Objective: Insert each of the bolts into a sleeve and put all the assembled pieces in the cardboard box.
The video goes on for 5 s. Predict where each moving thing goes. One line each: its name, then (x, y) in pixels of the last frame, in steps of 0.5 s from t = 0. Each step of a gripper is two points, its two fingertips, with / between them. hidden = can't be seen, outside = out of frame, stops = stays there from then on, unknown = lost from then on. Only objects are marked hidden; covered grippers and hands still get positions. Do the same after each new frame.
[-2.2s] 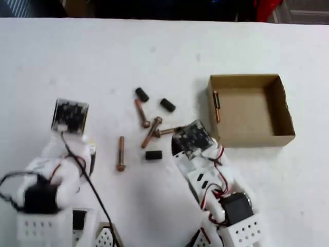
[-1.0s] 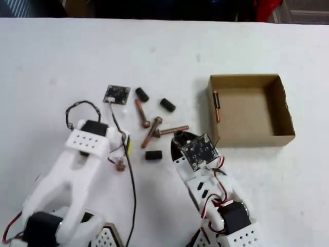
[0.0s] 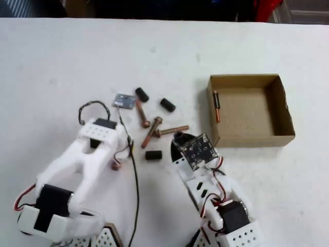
copper bolt: (119, 152) hidden (102, 123) (107, 126) (114, 129) (119, 132) (119, 134) (119, 136) stops
left gripper: (117, 148)/(125, 150) (97, 133)/(104, 139) (96, 124)/(99, 131) (101, 124)/(103, 131) (108, 126)/(109, 133) (113, 127)/(113, 135) (112, 125)/(112, 133) (111, 123)/(111, 132) (109, 119)/(115, 126) (104, 123)/(118, 126) (103, 139)/(121, 135)

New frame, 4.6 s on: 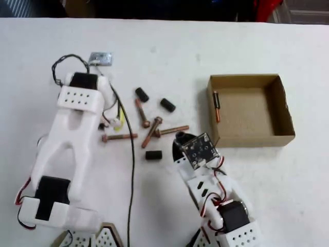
copper bolt: (119, 137) (119, 137) (119, 137) (117, 140) (114, 142) (109, 145) (105, 150) (105, 150) (103, 130) (105, 110) (120, 95)
black sleeve: (182, 139) (182, 139) (182, 139) (182, 139) (182, 139) (182, 139) (182, 139) (173, 144) (162, 145) (154, 144) (156, 137)
left gripper: (102, 126)/(118, 129) (104, 143)/(122, 137) (107, 145)/(119, 132) (107, 144)/(116, 134) (106, 143)/(114, 136) (104, 142)/(111, 138) (102, 144)/(111, 144) (102, 144)/(111, 145) (100, 122)/(109, 123) (102, 103)/(111, 104) (116, 91)/(126, 91)
right gripper: (174, 140)/(186, 134) (174, 140)/(186, 134) (174, 140)/(186, 134) (174, 140)/(186, 134) (174, 140)/(186, 134) (174, 140)/(186, 134) (174, 140)/(186, 134) (165, 145)/(176, 137) (154, 146)/(166, 137) (146, 145)/(158, 135) (147, 137)/(159, 128)

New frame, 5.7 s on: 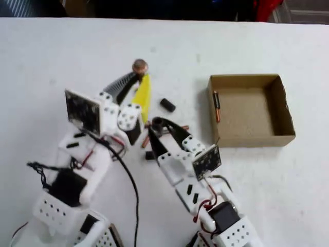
copper bolt: (141, 74) (153, 94) (155, 99) (157, 104) (157, 111) (158, 119) (161, 126) (172, 126) (181, 133) (196, 136) (205, 129)
black sleeve: (158, 126) (158, 127) hidden hidden hidden hidden hidden (172, 126) (181, 133) (195, 135) (204, 127)
left gripper: (137, 74)/(147, 74) (149, 93)/(159, 94) (151, 97)/(161, 99) (153, 103)/(162, 105) (153, 110)/(163, 112) (148, 110)/(164, 116) (136, 104)/(161, 113) (115, 95)/(136, 100) (102, 113)/(105, 114) (92, 124)/(95, 125) (93, 136)/(97, 136)
right gripper: (150, 127)/(161, 118) (151, 128)/(162, 119) (151, 128)/(163, 119) (151, 128)/(163, 119) (151, 128)/(164, 120) (152, 130)/(165, 121) (154, 129)/(168, 121) (163, 123)/(177, 117) (172, 129)/(185, 122) (186, 130)/(200, 124) (195, 124)/(210, 118)

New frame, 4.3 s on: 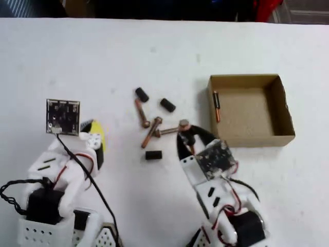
copper bolt: (188, 137) (208, 134) (201, 121) (220, 107) hidden hidden hidden hidden hidden (225, 107) (225, 107)
black sleeve: (188, 136) (207, 132) (200, 120) (219, 102) hidden hidden hidden hidden hidden (224, 101) (224, 101)
left gripper: (93, 120)/(96, 121) (92, 130)/(95, 131) (95, 145)/(99, 145) (98, 157)/(102, 157) (100, 163)/(105, 164) stops
right gripper: (178, 133)/(192, 126) (197, 127)/(213, 121) (192, 119)/(206, 114) (214, 103)/(226, 100) (220, 102)/(231, 100) (219, 102)/(231, 101) (206, 100)/(219, 97) (194, 98)/(206, 93) (181, 96)/(194, 89) (167, 105)/(181, 98) (162, 107)/(175, 100)

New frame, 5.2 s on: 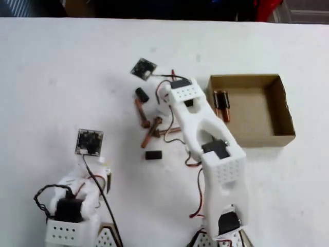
right gripper: (161, 108)/(174, 100) (165, 109)/(172, 102) (165, 109)/(172, 102) (170, 104)/(178, 98) (177, 118)/(187, 111) (185, 131)/(195, 124) (188, 142)/(198, 135) (187, 152)/(197, 146) (187, 163)/(196, 156) (182, 165)/(192, 157) (184, 163)/(193, 156)

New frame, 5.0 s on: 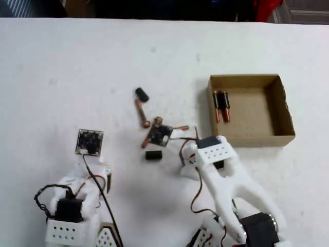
black sleeve: hidden hidden hidden (196, 133) (198, 132) (201, 130) (202, 129) (200, 129) stops
copper bolt: (172, 131) (172, 131) (172, 131) (172, 131) (172, 131) (172, 131) (172, 131) (172, 131) (172, 131) (175, 138) (175, 140)
left gripper: (102, 164)/(107, 166) (101, 161)/(105, 164) (101, 156)/(104, 160) (98, 145)/(103, 149) (108, 138)/(113, 144) (120, 133)/(127, 141) (141, 120)/(150, 130) (152, 114)/(163, 123) (153, 115)/(165, 123) (152, 121)/(164, 131) (152, 124)/(161, 131)
right gripper: (184, 163)/(193, 156) (187, 144)/(197, 137) (188, 135)/(200, 130) (189, 135)/(201, 129) (191, 133)/(203, 128) (193, 131)/(206, 126) (194, 130)/(207, 126) (192, 130)/(205, 126) stops

